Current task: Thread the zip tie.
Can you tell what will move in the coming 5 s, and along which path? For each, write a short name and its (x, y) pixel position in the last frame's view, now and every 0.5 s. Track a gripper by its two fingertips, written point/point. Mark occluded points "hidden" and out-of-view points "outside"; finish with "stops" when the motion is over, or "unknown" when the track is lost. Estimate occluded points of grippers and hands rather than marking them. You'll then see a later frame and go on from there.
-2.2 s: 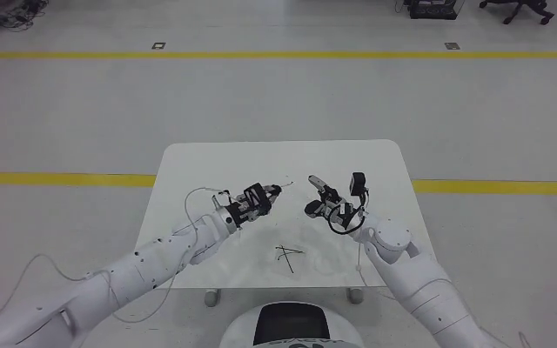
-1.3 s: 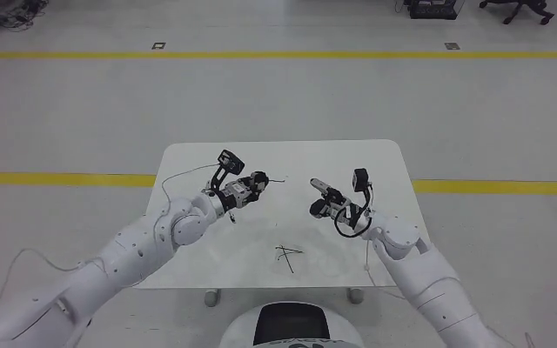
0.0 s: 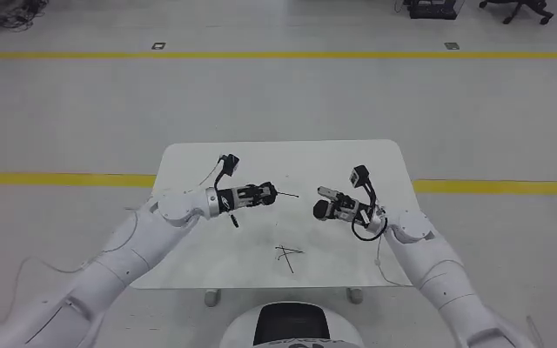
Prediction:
black zip tie: (279, 193) (279, 197) (283, 199) (286, 201) (288, 203) (288, 204) (289, 205) (290, 205) (293, 205) (290, 207) (287, 210)
robot's left gripper: (275, 191)/(275, 191) (275, 194)/(275, 194) (278, 199)/(278, 199) (280, 200)/(280, 200) (281, 200)/(281, 200) (282, 201)/(282, 201) (282, 202)/(282, 202) (283, 203)/(283, 203) (281, 209)/(284, 197) (276, 217)/(282, 189) (279, 223)/(281, 193)
robot's right gripper: (320, 188)/(315, 209) (317, 191)/(312, 211) (319, 192)/(310, 215) (307, 200)/(304, 210) (305, 203)/(304, 209) (305, 205)/(304, 207) (305, 204)/(304, 207) (304, 205)/(304, 206) (307, 204)/(307, 204) (306, 207)/(306, 207) (303, 208)/(303, 209)

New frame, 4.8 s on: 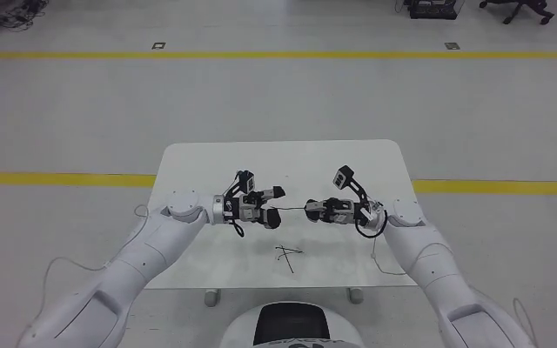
black zip tie: (288, 209) (286, 211) (284, 213) (284, 214) (283, 214) (283, 213) (282, 214) stops
robot's left gripper: (279, 220)/(281, 190) (281, 222)/(284, 192) (284, 224)/(288, 193) (286, 224)/(290, 196) (291, 221)/(294, 203) (292, 218)/(293, 206) (291, 214)/(291, 207) (292, 215)/(292, 212) stops
robot's right gripper: (304, 207)/(304, 208) (301, 209)/(301, 209) (299, 211)/(299, 212) (299, 212)/(299, 213) stops

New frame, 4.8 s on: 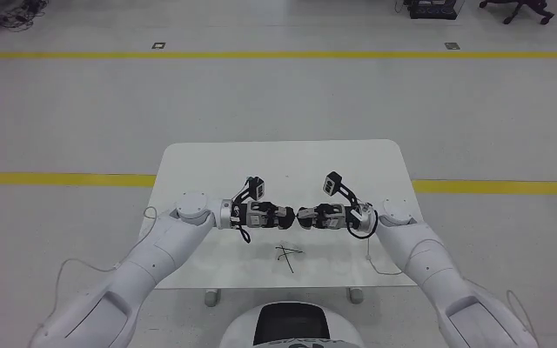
black zip tie: (279, 217) (279, 217) (279, 216) (275, 213) (266, 210) (260, 210) (263, 211) (269, 212) (268, 211) (244, 215) (236, 215)
robot's left gripper: (294, 216)/(294, 214) (294, 217)/(295, 215) (295, 217)/(295, 216) (291, 212)/(291, 212) (286, 209)/(286, 209) (275, 207)/(275, 207) (279, 208)/(279, 208) (285, 209)/(285, 209) (285, 209)/(285, 209) (256, 210)/(256, 210) (248, 209)/(248, 209)
robot's right gripper: (296, 215)/(296, 216) (296, 215)/(296, 215) (295, 214)/(295, 215) (302, 202)/(299, 217) (313, 193)/(305, 222) (313, 193)/(305, 222) (313, 193)/(305, 222) (313, 193)/(305, 222) (313, 193)/(305, 222) (313, 193)/(305, 222) (308, 196)/(304, 222)

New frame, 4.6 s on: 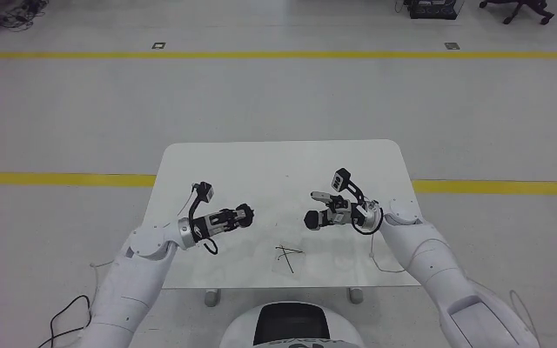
robot's right gripper: (313, 193)/(305, 222) (301, 204)/(304, 224) (287, 227)/(309, 224) (285, 241)/(311, 222) (284, 255)/(308, 225) (284, 266)/(302, 228) (285, 270)/(300, 229) (286, 277)/(295, 232) (285, 275)/(290, 238) (285, 268)/(288, 245) (284, 266)/(288, 245)

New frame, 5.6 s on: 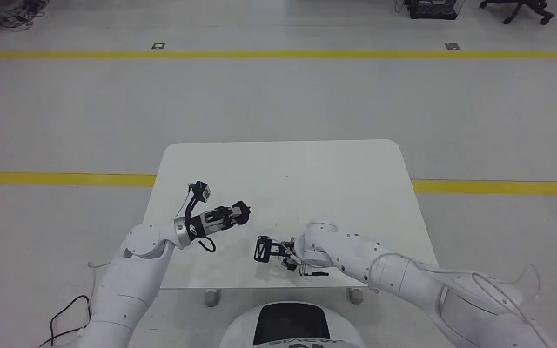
black zip tie: (234, 213) (234, 213) (234, 213) (234, 213) (234, 213) (236, 218) (239, 224) (241, 226) (242, 228) (245, 234) (257, 257)
black zip tie: (289, 250) (289, 251) (289, 251) (288, 251) (289, 244) (290, 239) stops
robot's left gripper: (248, 209)/(248, 209) (248, 209)/(248, 209) (248, 209)/(248, 209) (248, 209)/(248, 209) (248, 209)/(248, 209) (250, 209)/(250, 209) (254, 220)/(254, 220) (255, 222)/(255, 222) (255, 222)/(255, 222) (256, 224)/(256, 224) (271, 250)/(271, 250)
robot's right gripper: (283, 265)/(286, 247) (284, 258)/(286, 251) (287, 255)/(287, 254) (285, 254)/(285, 253) (289, 250)/(289, 250) (286, 246)/(286, 246) (290, 237)/(291, 237) stops

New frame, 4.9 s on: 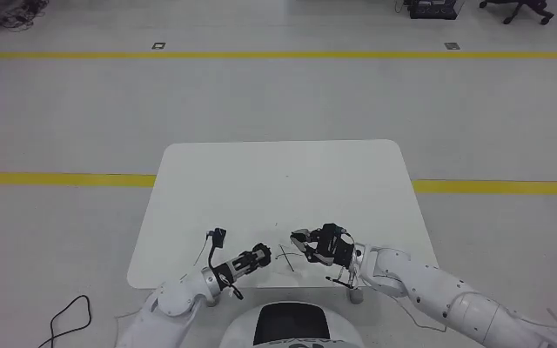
black zip tie: (256, 257) (262, 257) (265, 258) (264, 258) (266, 260) (267, 262) (268, 262) (267, 263) stops
black zip tie: (292, 236) (290, 237) (289, 238) (288, 239) (287, 242) (286, 245) (286, 246) (286, 250) stops
robot's left gripper: (268, 250)/(268, 250) (279, 249)/(279, 249) (277, 250)/(277, 250) (278, 250)/(278, 250) (279, 253)/(279, 253) (280, 257)/(280, 256) (281, 260)/(281, 259) stops
robot's right gripper: (290, 237)/(290, 237) (290, 237)/(290, 237) (288, 238)/(288, 237) (286, 237)/(287, 237) (286, 239)/(286, 238) (286, 244)/(287, 243) (285, 247)/(285, 246) (288, 249)/(288, 248) (287, 253)/(287, 252) stops

